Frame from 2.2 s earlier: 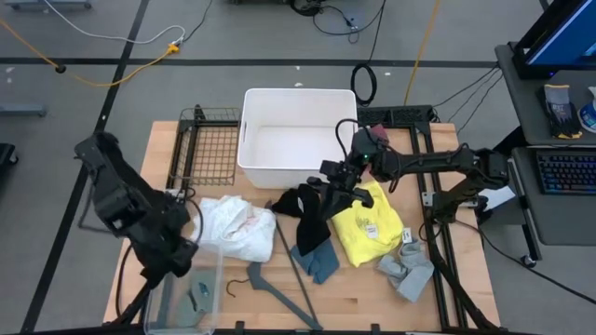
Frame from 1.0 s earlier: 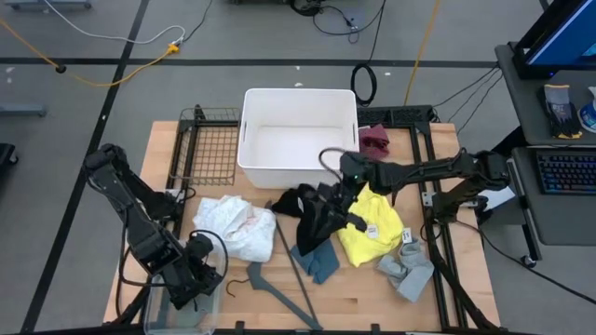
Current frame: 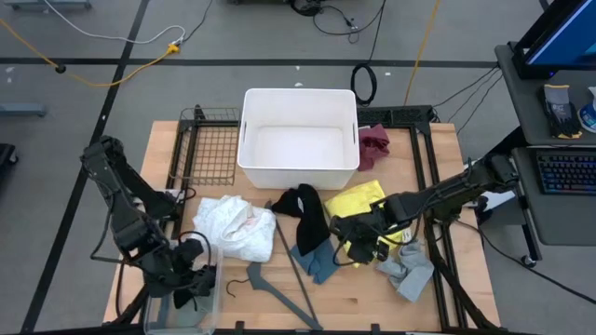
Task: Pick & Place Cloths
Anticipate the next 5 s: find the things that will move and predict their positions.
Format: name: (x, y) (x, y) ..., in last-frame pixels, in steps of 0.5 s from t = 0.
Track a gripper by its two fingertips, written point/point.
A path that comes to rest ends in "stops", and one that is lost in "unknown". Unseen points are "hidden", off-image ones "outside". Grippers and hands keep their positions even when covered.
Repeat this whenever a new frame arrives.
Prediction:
blue sock: (317, 260) (317, 260) (316, 260) (316, 260) (313, 260) (310, 261) (309, 261) (304, 248) (294, 222) (295, 214) (298, 211)
robot's left gripper: (191, 289)/(209, 295) (175, 287)/(193, 293) (211, 257)/(217, 269) (217, 247)/(220, 266) (216, 239)/(218, 259) (215, 238)/(216, 258) (215, 237)/(217, 257) (223, 223)/(227, 244) (238, 214)/(243, 236) (250, 189)/(256, 205) (271, 182)/(276, 191)
robot's right gripper: (349, 255)/(339, 248) (337, 266)/(327, 258) (326, 271)/(317, 263) (327, 263)/(322, 253) (330, 259)/(326, 249) (337, 254)/(335, 249) (339, 261)/(339, 261) (321, 250)/(321, 250) (308, 220)/(308, 220) (313, 199)/(313, 199) (316, 193)/(316, 193)

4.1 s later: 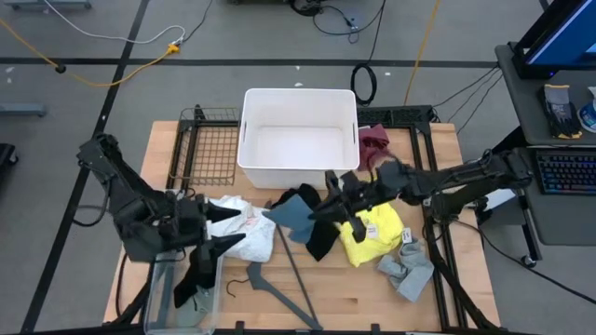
blue sock: (292, 217) (295, 213) (299, 210) (302, 207) (304, 208) (306, 209) (305, 214) (283, 231) (224, 254) (177, 273) (172, 281)
robot's left gripper: (242, 211)/(246, 233) (253, 186)/(258, 201) (275, 182)/(280, 191) (300, 190)/(304, 199) (311, 205)/(311, 213) (311, 209)/(309, 218) (312, 208)/(312, 209) (289, 231)/(289, 231) (234, 253)/(234, 253) (185, 276)/(185, 276) (183, 284)/(183, 284)
robot's right gripper: (308, 215)/(308, 215) (314, 195)/(314, 195) (315, 194)/(315, 194) (308, 198)/(308, 198) (307, 192)/(307, 192) (304, 190)/(304, 190) (306, 195)/(304, 193) (307, 199)/(301, 192) (307, 196)/(301, 187) (305, 192)/(299, 184) (302, 187)/(298, 179)

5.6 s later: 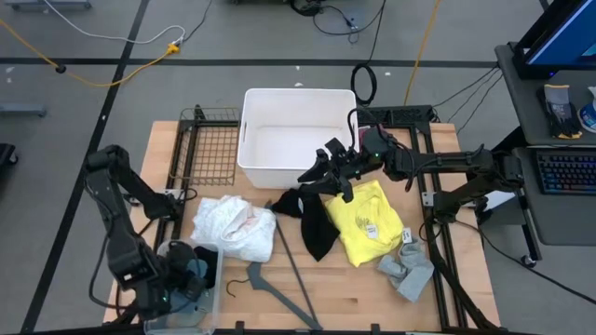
light grey cloth: (407, 270) (407, 270) (407, 270) (407, 270) (407, 270) (407, 270) (406, 271) (405, 273) (404, 275) (387, 285) (362, 294)
robot's left gripper: (194, 281)/(197, 282) (174, 287)/(189, 294) (201, 270)/(211, 275) (221, 221)/(227, 228) (223, 192)/(229, 203) (223, 189)/(230, 200) (223, 189)/(231, 201) (223, 189)/(231, 201) (220, 177)/(228, 189) (216, 154)/(228, 163) (233, 170)/(242, 183)
robot's right gripper: (302, 188)/(298, 179) (309, 199)/(302, 191) (319, 224)/(313, 213) (358, 239)/(355, 228) (403, 262)/(397, 250) (419, 283)/(411, 271) (417, 278)/(410, 266) (413, 276)/(412, 265) (411, 277)/(411, 276) (389, 287)/(389, 287) (371, 299)/(371, 299)

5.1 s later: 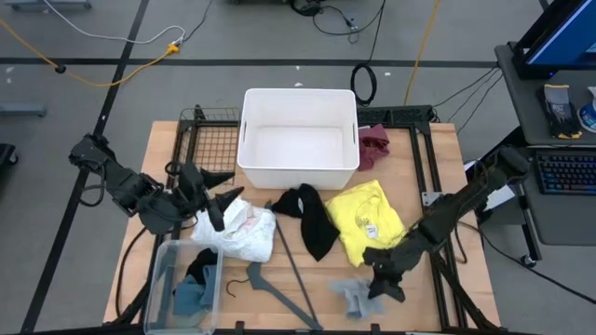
light grey cloth: (358, 296) (337, 250) (332, 222) (326, 211) (327, 206) (329, 203) (327, 198) (323, 199) (322, 198) (320, 196) (317, 201)
robot's left gripper: (236, 173)/(244, 187) (258, 195)/(260, 211) (297, 212)/(297, 231) (320, 205)/(322, 225) (333, 206)/(331, 226) (334, 204)/(333, 221) (332, 199)/(333, 219) (328, 199)/(332, 221) (331, 197)/(333, 219) (333, 194)/(334, 203) (332, 208)/(332, 208)
robot's right gripper: (368, 297)/(368, 297) (346, 258)/(346, 258) (342, 228)/(342, 228) (335, 215)/(334, 215) (329, 204)/(329, 204) (330, 199)/(330, 199) (333, 199)/(332, 199) (331, 203)/(331, 203) (328, 201)/(327, 201) stops

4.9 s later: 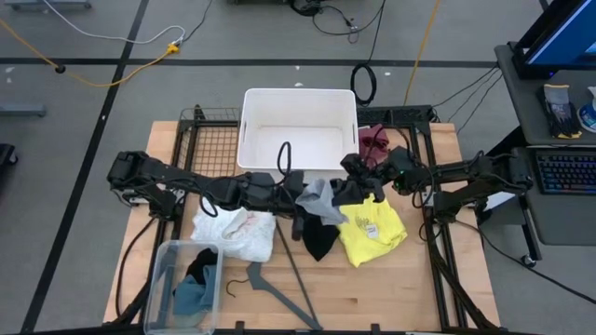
light grey cloth: (319, 200) (308, 206) (283, 194) (236, 154) (206, 122) (205, 121) (209, 132) (211, 140) (212, 149) (213, 154) (213, 154)
robot's left gripper: (333, 205)/(333, 206) (321, 216)/(321, 217) (295, 207)/(295, 207) (250, 150)/(250, 151) (209, 117)/(210, 118) (194, 131)/(194, 131) (204, 137)/(205, 137) (203, 139)/(209, 139) (199, 141)/(215, 141) (210, 136)/(221, 138) (232, 144)/(234, 147)
robot's right gripper: (327, 202)/(325, 202) (335, 212)/(330, 212) (340, 213)/(333, 212) (341, 213)/(335, 211) (343, 216)/(338, 215) (343, 216)/(338, 214) (343, 216)/(338, 214) (343, 216)/(338, 215) (351, 233)/(346, 232) (341, 250)/(341, 250) (324, 251)/(324, 251)

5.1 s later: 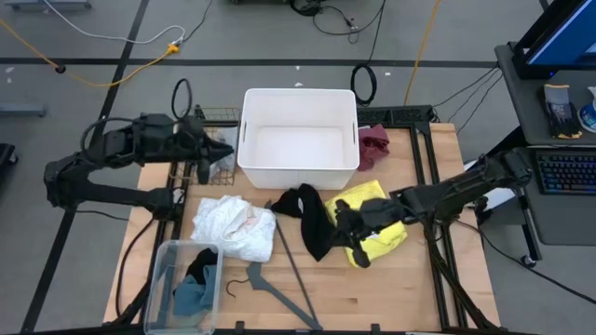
black sock with white label: (310, 220) (310, 220) (310, 220) (310, 220) (309, 220) (307, 224) (311, 236) (312, 241) (302, 229) (300, 224) (303, 223)
robot's left gripper: (233, 148)/(234, 150) (231, 167)/(231, 167) (230, 171)/(230, 171) (230, 172)/(230, 173) (230, 171)/(230, 173) (230, 171)/(230, 173) (230, 171)/(230, 173) (231, 174)/(231, 176) (253, 183)/(253, 184) (280, 194)/(278, 203) (301, 191)/(298, 211)
robot's right gripper: (324, 245)/(324, 245) (318, 232)/(318, 232) (315, 228)/(315, 227) (312, 230)/(316, 219) (307, 227)/(312, 217) (310, 234)/(316, 226) (316, 246)/(316, 246) (311, 243)/(311, 243) (304, 224)/(304, 224) (307, 208)/(307, 208) (310, 207)/(310, 207)

